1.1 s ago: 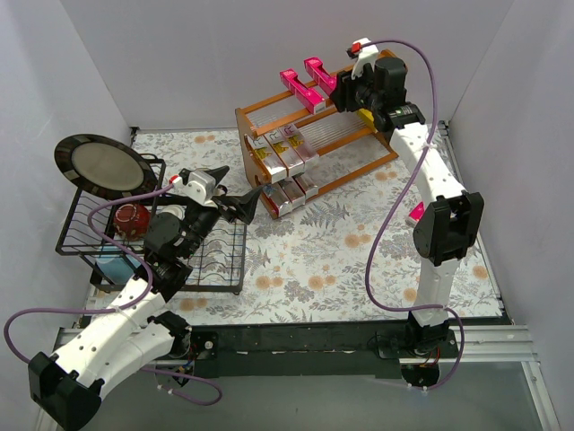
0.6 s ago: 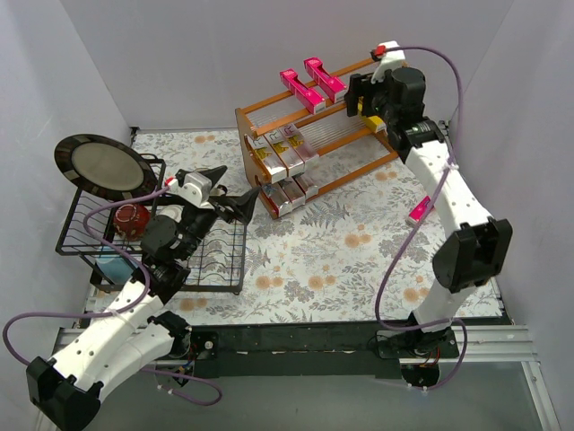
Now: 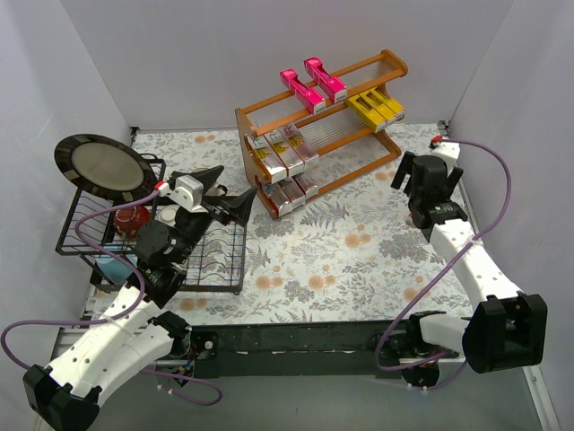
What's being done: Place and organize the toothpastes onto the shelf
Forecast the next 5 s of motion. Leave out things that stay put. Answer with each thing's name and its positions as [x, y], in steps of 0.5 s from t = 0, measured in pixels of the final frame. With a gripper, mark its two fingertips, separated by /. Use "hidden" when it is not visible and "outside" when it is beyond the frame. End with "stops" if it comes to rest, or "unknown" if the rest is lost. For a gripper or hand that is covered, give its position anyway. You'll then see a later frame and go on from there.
pink toothpaste box: hidden [424, 205] hidden hidden [414, 153] [393, 78] [366, 73] [354, 73] stops
robot's right gripper: [406, 175]/[437, 185] [410, 206]/[435, 218] [408, 217]/[426, 227] [412, 219]/[421, 223] [402, 183]/[413, 185] [388, 116]/[400, 114] [363, 94]/[374, 89] [358, 89]/[372, 83] [357, 86]/[368, 82] [351, 87]/[371, 79] [360, 83]/[389, 72]

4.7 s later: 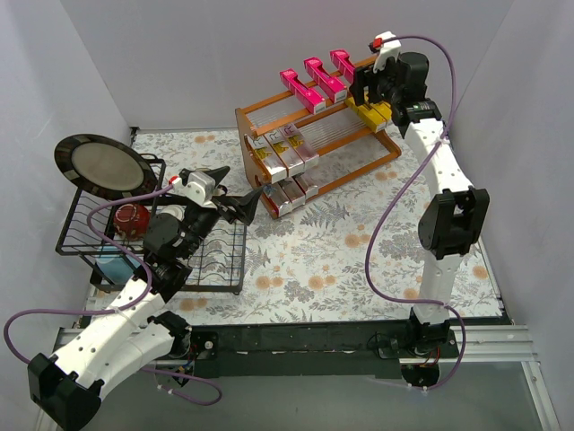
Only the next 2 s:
robot's left gripper: [229, 167]/[262, 186] [215, 164]/[250, 181] [154, 165]/[194, 170] [133, 194]/[170, 195] [135, 201]/[171, 203]
robot's right gripper: [351, 87]/[374, 77] [382, 93]/[417, 83] [435, 160]/[476, 165] [439, 205]/[479, 212] [428, 213]/[466, 219]

